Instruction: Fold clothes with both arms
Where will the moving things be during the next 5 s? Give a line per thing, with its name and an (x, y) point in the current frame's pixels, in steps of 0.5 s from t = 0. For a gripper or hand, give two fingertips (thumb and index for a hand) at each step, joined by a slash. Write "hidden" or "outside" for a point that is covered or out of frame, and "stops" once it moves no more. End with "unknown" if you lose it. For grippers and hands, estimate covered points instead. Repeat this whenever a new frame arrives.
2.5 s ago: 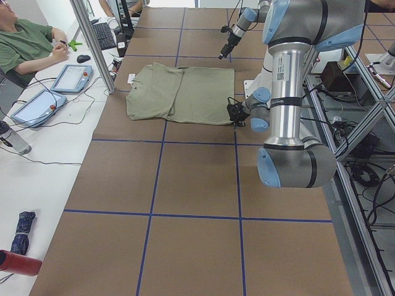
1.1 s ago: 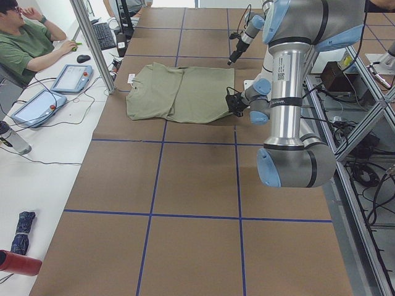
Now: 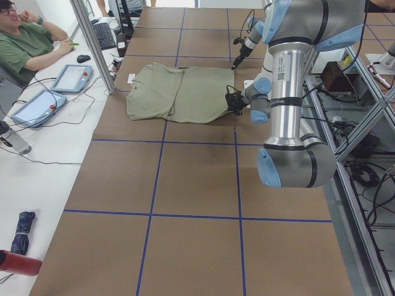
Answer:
olive green shirt: (180, 94) (180, 94) (180, 93) (183, 92) (189, 89) (186, 92) (181, 95) (179, 94) stops
robot's left gripper: (228, 110)/(228, 110) (228, 110)/(228, 110) (228, 110)/(228, 110) (229, 104)/(229, 103) (240, 74)/(240, 74) (221, 74)/(221, 73) (195, 81)/(195, 80) (177, 91)/(177, 90) (162, 106)/(162, 106) (154, 110)/(154, 109) (151, 115)/(152, 115)
robot's right gripper: (232, 70)/(235, 68) (232, 71)/(234, 69) (232, 70)/(233, 70) (234, 60)/(234, 60) (236, 41)/(236, 41) (222, 36)/(222, 36) (196, 47)/(196, 47) (176, 51)/(176, 51) (162, 57)/(162, 57) stops

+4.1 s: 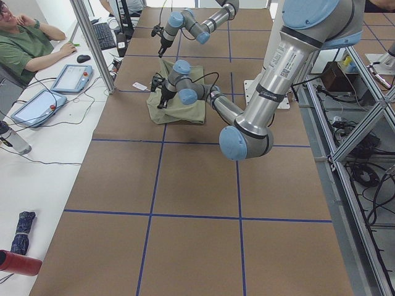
olive green shirt: (177, 94) (176, 94) (176, 95) (176, 95) (176, 95) (176, 95) (176, 95) (176, 95) (176, 95) (174, 96) (170, 99)
robot's left gripper: (160, 108)/(160, 107) (153, 111)/(153, 111) (151, 116)/(151, 115) (154, 111)/(157, 104) (175, 115)/(179, 102) (194, 121)/(193, 111) (197, 125)/(196, 116) (197, 122)/(196, 114) (197, 120)/(197, 118) (192, 121)/(192, 121) (171, 126)/(171, 126)

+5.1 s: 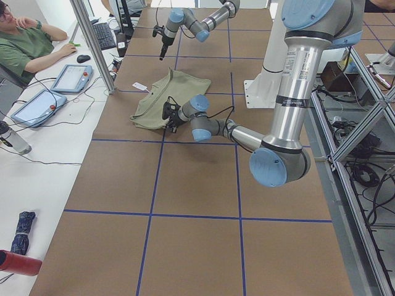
olive green shirt: (170, 100) (161, 106) (152, 111) (150, 114) (150, 114) (150, 114) (150, 114) (150, 114) (151, 114) (154, 112) (159, 109)
human hand on the right: (18, 24)/(15, 20) (18, 24)/(15, 20) (18, 24)/(15, 20) (20, 22)/(16, 18) (23, 18)/(19, 14) (27, 14)/(21, 9) (28, 12)/(22, 7) outside outside outside outside
robot's left gripper: (167, 127)/(167, 127) (133, 131)/(133, 131) (114, 136)/(115, 135) (119, 129)/(126, 120) (132, 123)/(139, 110) (137, 122)/(144, 109) stops
robot's right gripper: (161, 61)/(163, 53) (161, 61)/(163, 53) (161, 60)/(164, 53) (159, 64)/(163, 59) (156, 80)/(162, 76) (159, 87)/(164, 83) (162, 90)/(166, 86) (163, 91)/(167, 87) (164, 91)/(166, 88) (165, 88)/(165, 88) (181, 81)/(181, 81)

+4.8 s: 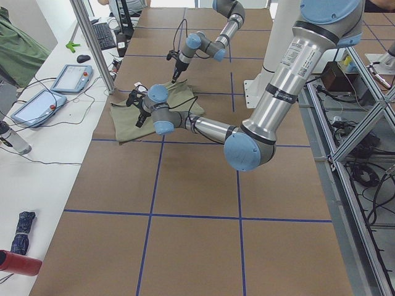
olive green shirt: (156, 112) (166, 104) (177, 97) (185, 92) stops
robot's right gripper: (173, 84)/(173, 83) (196, 77)/(196, 77) (208, 73)/(208, 73) (208, 74)/(209, 70) (208, 76)/(206, 67) (211, 79)/(208, 69) (212, 80)/(209, 70) (207, 76)/(206, 68) (204, 70)/(204, 70) (204, 69)/(204, 69) (198, 75)/(198, 70)

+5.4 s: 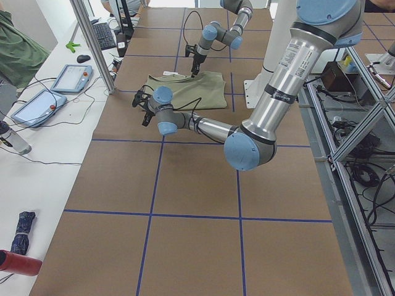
robot's left gripper: (145, 123)/(151, 109) (145, 124)/(151, 110) (145, 124)/(151, 110) (145, 124)/(152, 110) (145, 124)/(152, 110) (148, 117)/(154, 103) (177, 107)/(180, 92) (209, 107)/(207, 92) (219, 109)/(214, 97) (222, 109)/(217, 97) (225, 109)/(221, 97)
robot's right gripper: (192, 78)/(192, 73) (192, 79)/(192, 75) (192, 78)/(192, 77) (193, 74)/(193, 74) (194, 72)/(194, 71) (189, 70)/(190, 63) (193, 63)/(197, 60) (204, 62)/(208, 62) (207, 63)/(211, 63) stops

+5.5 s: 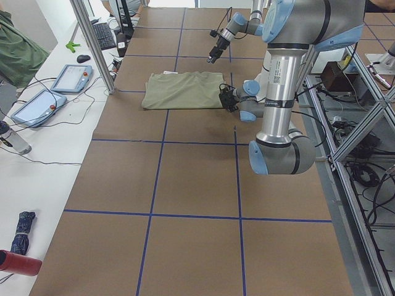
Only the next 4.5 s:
robot's left gripper: (226, 109)/(222, 97) (226, 108)/(222, 96) (225, 106)/(221, 95) (223, 103)/(221, 98) stops
robot's right gripper: (207, 63)/(211, 64) (207, 63)/(212, 64) (208, 63)/(212, 64) (208, 64)/(212, 65) (210, 67)/(214, 67) (213, 74)/(218, 73) (215, 77)/(221, 75) (218, 79)/(223, 76) (217, 80)/(222, 78) (216, 80)/(219, 79)

